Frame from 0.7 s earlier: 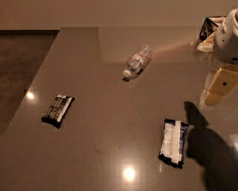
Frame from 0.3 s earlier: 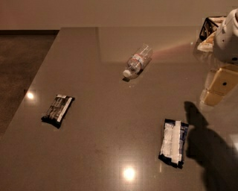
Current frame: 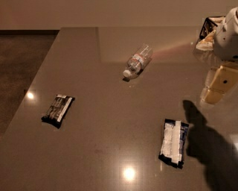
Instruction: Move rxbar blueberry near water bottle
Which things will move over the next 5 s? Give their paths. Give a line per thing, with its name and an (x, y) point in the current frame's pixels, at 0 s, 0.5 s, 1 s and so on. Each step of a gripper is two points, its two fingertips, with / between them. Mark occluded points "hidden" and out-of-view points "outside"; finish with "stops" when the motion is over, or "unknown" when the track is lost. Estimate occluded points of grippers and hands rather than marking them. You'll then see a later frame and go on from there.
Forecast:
blue and white RXBAR blueberry bar: (174, 143) (174, 143) (174, 143) (174, 143) (174, 143) (174, 143) (173, 144) (171, 134) (165, 112) (155, 89) (150, 82)
robot gripper: (197, 47)/(204, 106) (190, 60)/(210, 122) (176, 79)/(211, 144) (161, 99)/(209, 164) (150, 116)/(204, 173) (152, 125)/(193, 167) (161, 135)/(182, 156) (163, 128)/(180, 146) (158, 108)/(169, 123) (150, 86)/(156, 97) (146, 79)/(150, 89)

